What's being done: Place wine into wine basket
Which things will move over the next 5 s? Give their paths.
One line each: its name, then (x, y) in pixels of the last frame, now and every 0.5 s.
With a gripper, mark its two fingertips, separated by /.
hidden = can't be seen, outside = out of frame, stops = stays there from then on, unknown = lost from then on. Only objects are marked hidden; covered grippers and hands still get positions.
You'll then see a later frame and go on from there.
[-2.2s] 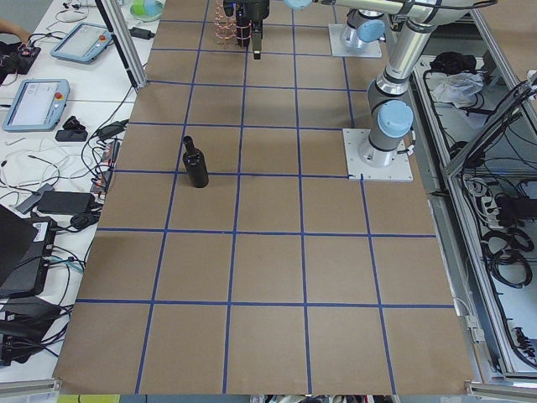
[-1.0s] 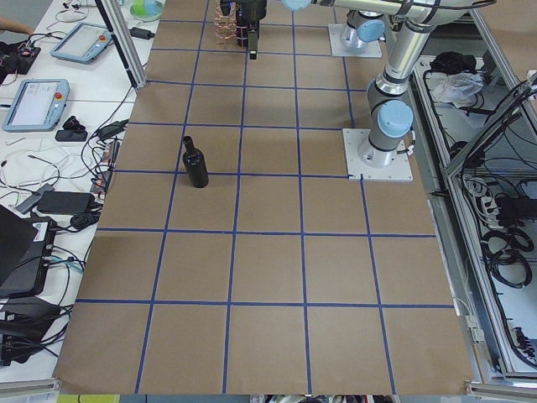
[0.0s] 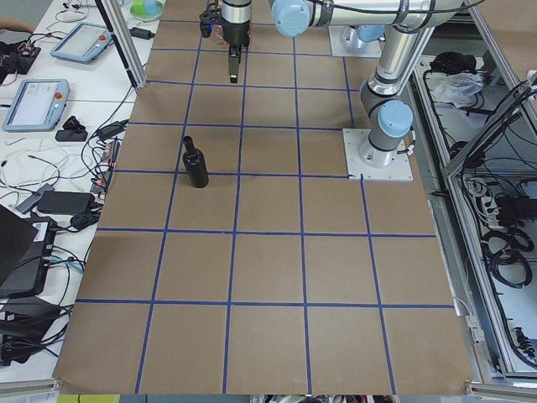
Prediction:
dark wine bottle: (195, 164) (195, 164) (195, 164) (195, 164) (195, 164) (195, 164) (195, 164) (196, 159) (199, 145) (202, 131) (222, 105)
robot's left gripper: (232, 85)/(234, 68) (205, 111)/(208, 92) (194, 131)/(198, 112) (186, 143)/(193, 124) (182, 151)/(189, 132) (186, 151)/(192, 134) (188, 150)/(192, 138) (189, 149)/(191, 140) (189, 147)/(191, 140) (195, 119)/(197, 113) (220, 76)/(221, 70)

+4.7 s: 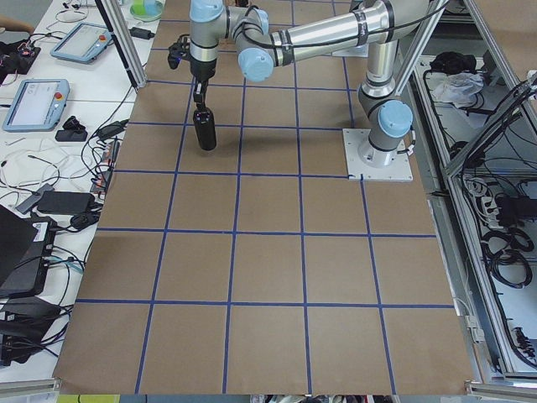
dark wine bottle: (204, 125) (236, 90) (258, 67) (264, 67) (266, 68) (266, 69) (265, 71) stops
robot's left gripper: (204, 100)/(206, 94) (235, 59)/(234, 53) (263, 45)/(261, 40) (266, 47)/(264, 42) (266, 49)/(264, 44) (266, 51)/(264, 46) (265, 52)/(264, 48) (265, 55)/(264, 50) (266, 56)/(265, 51) (267, 55)/(263, 44) (264, 48)/(263, 34)

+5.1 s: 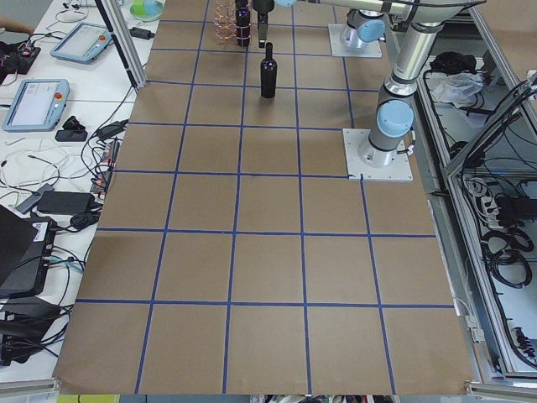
dark wine bottle: (268, 73) (268, 73) (268, 73) (268, 73) (268, 73) (268, 73) (268, 73) (268, 73) (268, 73) (269, 75) (265, 60)
robot's left gripper: (262, 48)/(262, 34) (255, 54)/(258, 39) (253, 57)/(256, 42) (253, 59)/(257, 44) stops
robot's right gripper: outside (257, 7)/outside (265, 28)/(266, 15) (270, 44)/(271, 30) (270, 52)/(270, 39) (268, 58)/(268, 45) (267, 59)/(267, 47) stops

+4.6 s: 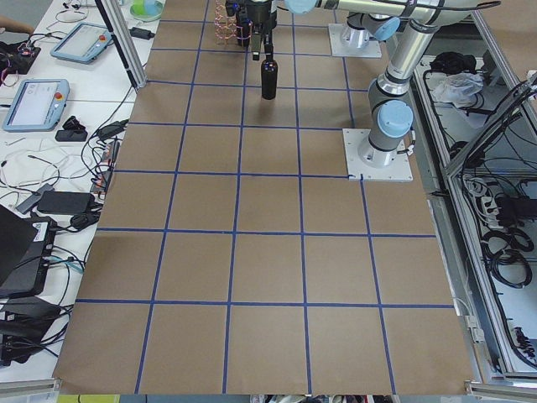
dark wine bottle: (269, 76) (265, 57) (260, 40) hidden hidden hidden hidden hidden hidden hidden hidden
robot's right gripper: (269, 59)/(270, 54) (266, 52)/(266, 48) (261, 20)/(260, 16) outside outside outside outside outside outside outside outside

